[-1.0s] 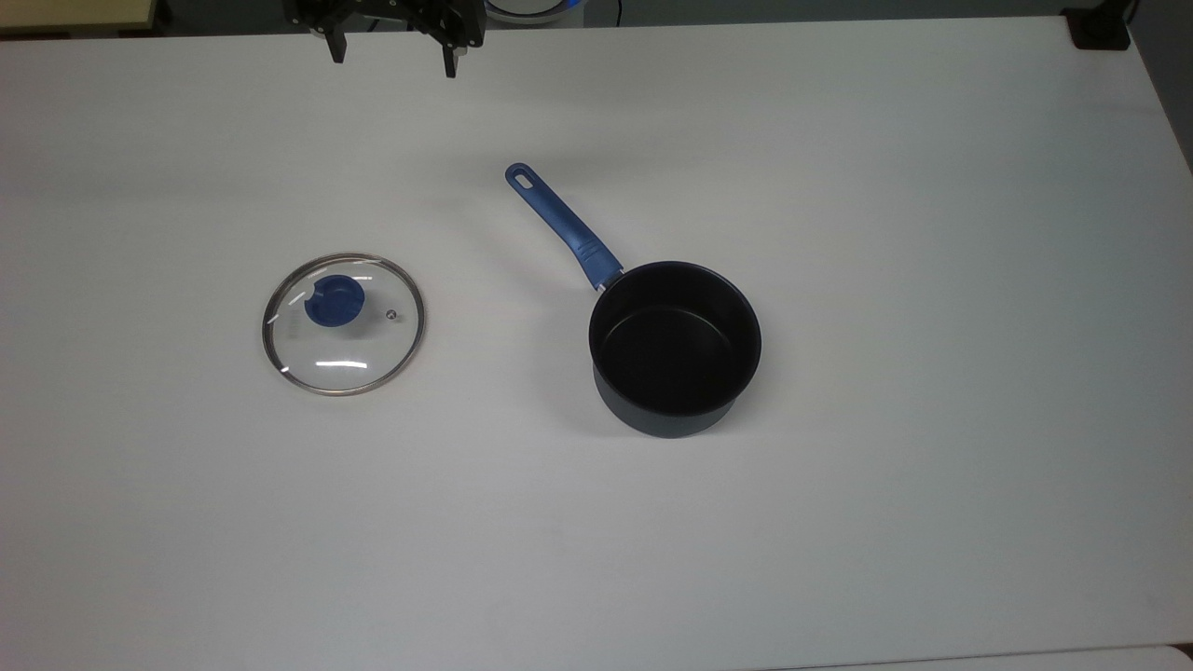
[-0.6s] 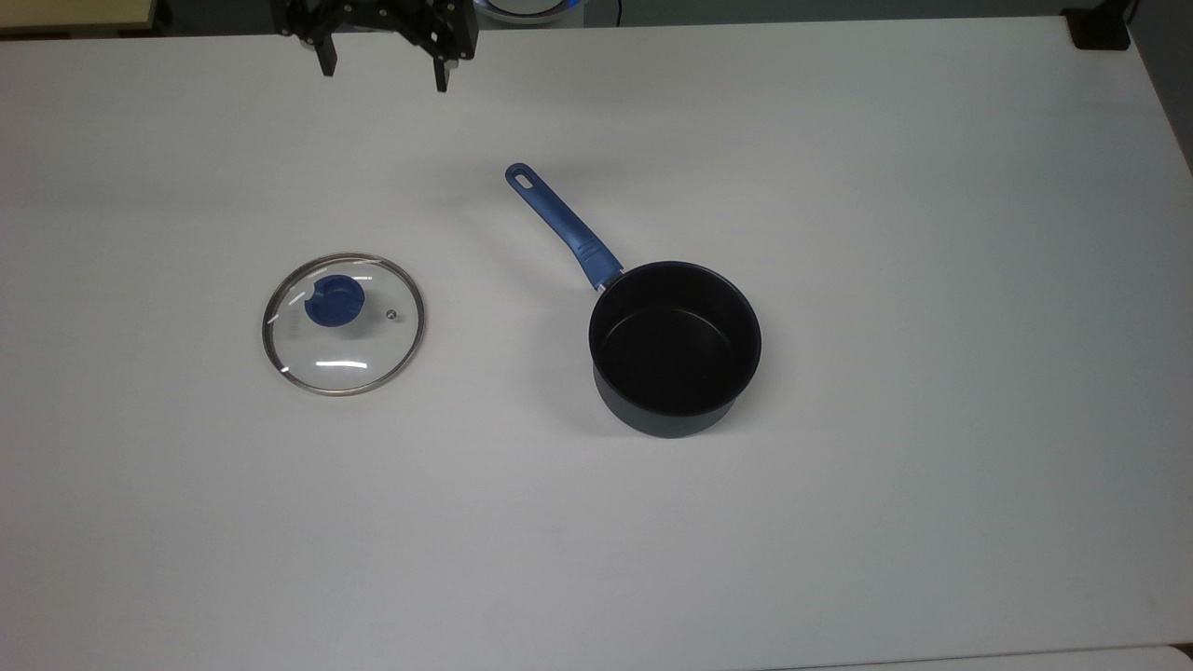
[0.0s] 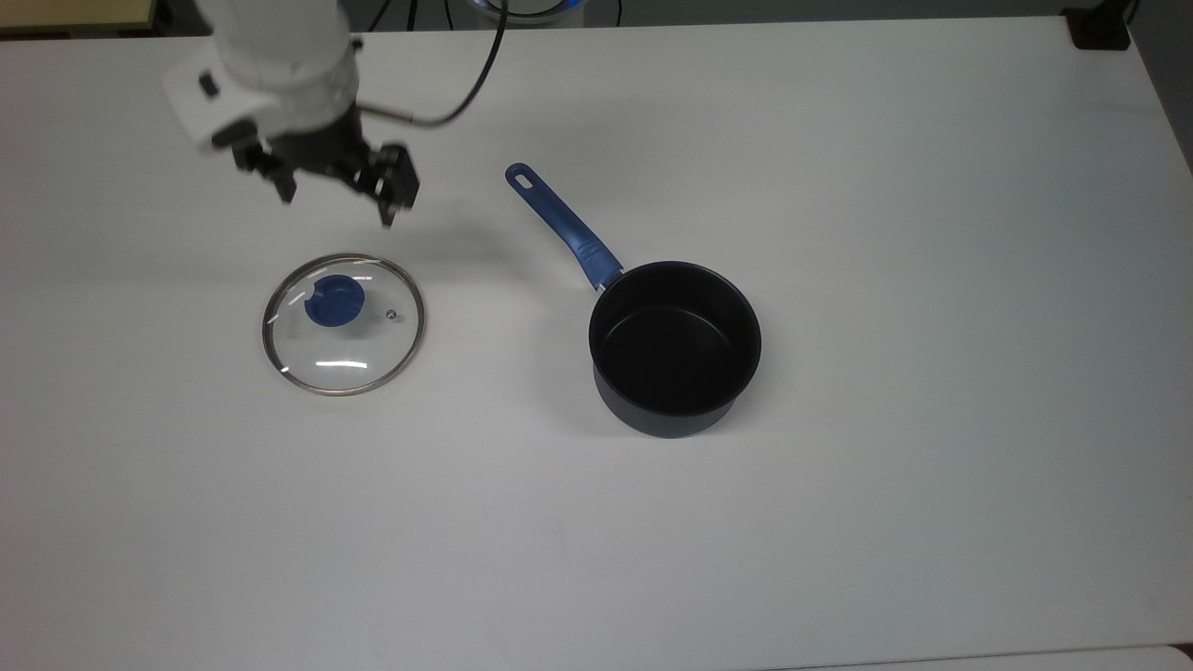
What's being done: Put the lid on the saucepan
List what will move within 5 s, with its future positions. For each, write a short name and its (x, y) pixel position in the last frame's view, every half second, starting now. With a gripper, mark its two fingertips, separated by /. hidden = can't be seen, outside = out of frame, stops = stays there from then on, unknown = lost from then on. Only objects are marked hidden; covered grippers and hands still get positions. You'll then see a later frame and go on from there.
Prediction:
glass lid with blue knob: (343, 322) (343, 322) (343, 322) (344, 315) (388, 308) (537, 306) (650, 304) (664, 324) (682, 326) (687, 342) (674, 346)
gripper: (295, 191)/(386, 212) (291, 267)/(367, 300) (307, 293)/(371, 320) (320, 302)/(366, 322) (312, 265)/(366, 283) (529, 285)/(587, 295) (624, 283)/(681, 288) (635, 308)/(690, 312) (654, 309)/(708, 312) (656, 328)/(708, 333) (643, 335)/(694, 339)

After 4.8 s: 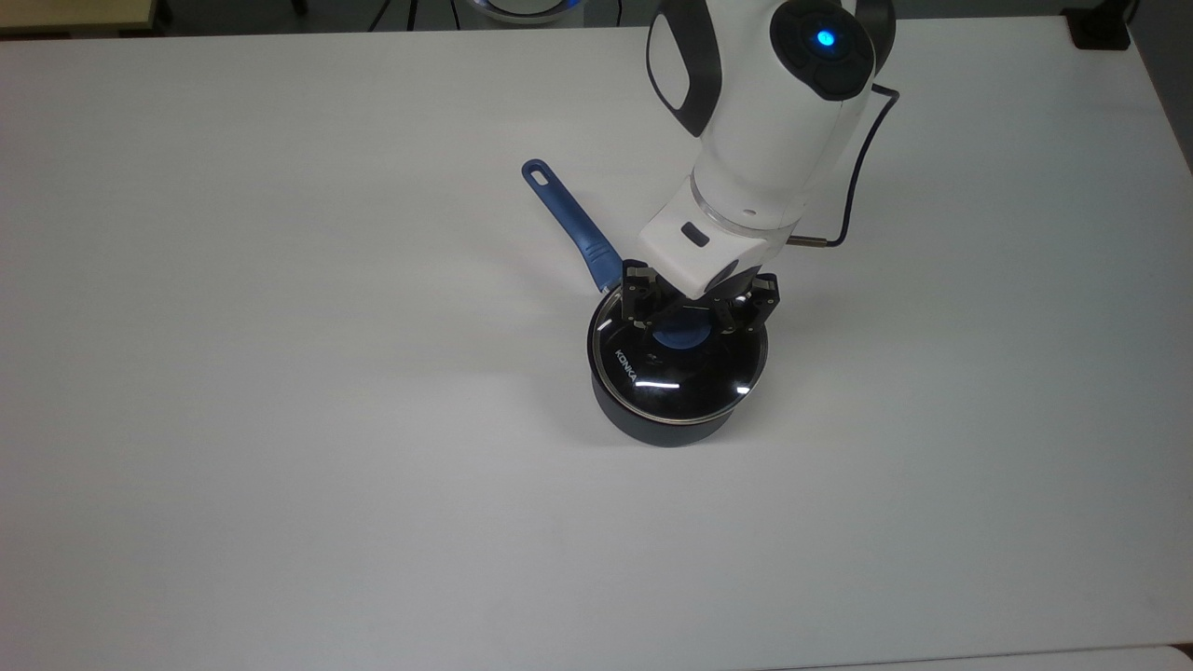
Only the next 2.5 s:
glass lid with blue knob: (680, 345) (661, 349) (647, 352) stops
gripper: (649, 333)/(700, 337) (629, 338)/(680, 342) (615, 342)/(667, 345) (602, 330)/(691, 339) (487, 203)/(589, 225) (369, 82)/(469, 109)

